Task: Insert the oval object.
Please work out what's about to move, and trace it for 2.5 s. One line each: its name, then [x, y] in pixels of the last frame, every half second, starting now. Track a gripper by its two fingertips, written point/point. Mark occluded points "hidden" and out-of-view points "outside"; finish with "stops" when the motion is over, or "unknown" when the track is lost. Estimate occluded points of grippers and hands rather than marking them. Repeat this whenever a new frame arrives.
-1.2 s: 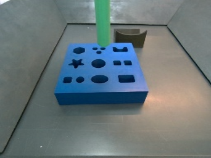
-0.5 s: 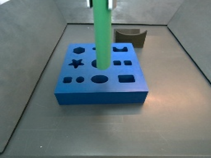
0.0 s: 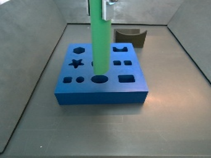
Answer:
green oval peg: [101, 35] [99, 38] [98, 44] [98, 49] [100, 56] [100, 63]
gripper: [108, 17]/[93, 13] [102, 24]/[93, 17] [97, 34]/[94, 25] [95, 42]/[95, 33] [99, 46]/[100, 38] [98, 56]/[100, 47]

